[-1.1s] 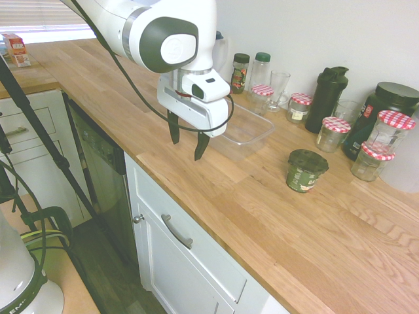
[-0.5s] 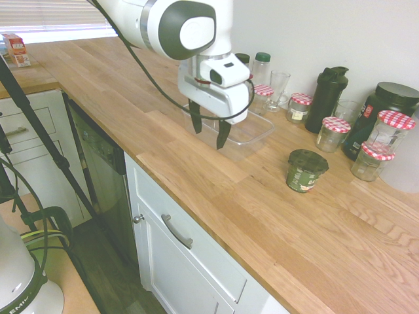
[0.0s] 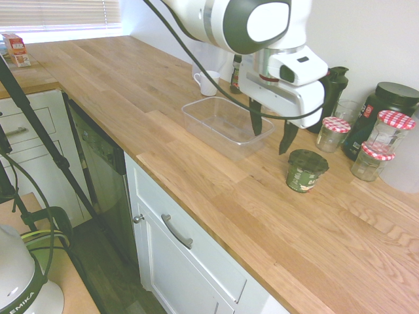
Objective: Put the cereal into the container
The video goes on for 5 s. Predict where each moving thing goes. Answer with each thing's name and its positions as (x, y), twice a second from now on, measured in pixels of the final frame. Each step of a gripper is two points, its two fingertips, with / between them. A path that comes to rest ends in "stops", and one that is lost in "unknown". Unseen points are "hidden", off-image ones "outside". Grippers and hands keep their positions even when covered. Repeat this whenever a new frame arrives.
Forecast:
green cereal cup: (306, 171) (306, 171) (306, 171) (306, 171) (307, 172) (309, 167) (311, 161) (296, 148) (270, 129) (244, 111) (238, 117)
gripper: (283, 151)/(260, 134) (301, 175)/(278, 155) (295, 183)/(274, 163) (297, 188)/(277, 168) (309, 190)/(290, 170) (314, 188)/(296, 169) (316, 185)/(299, 166) (317, 129)/(298, 114) (269, 99)/(252, 88) (249, 113)/(233, 103) (247, 128)/(232, 117)

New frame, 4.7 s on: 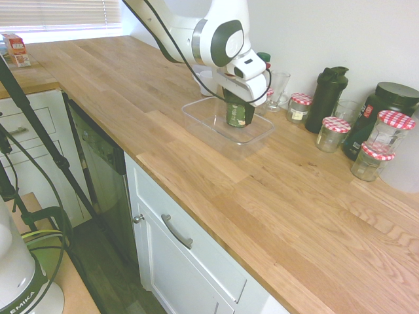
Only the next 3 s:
green cereal cup: (239, 111) (238, 120) (239, 122) stops
gripper: (248, 119)/(233, 109) (246, 130)/(232, 120) (247, 131)/(233, 121) (247, 132)/(232, 121) (245, 134)/(229, 123) (239, 135)/(223, 124) (240, 114)/(221, 103)

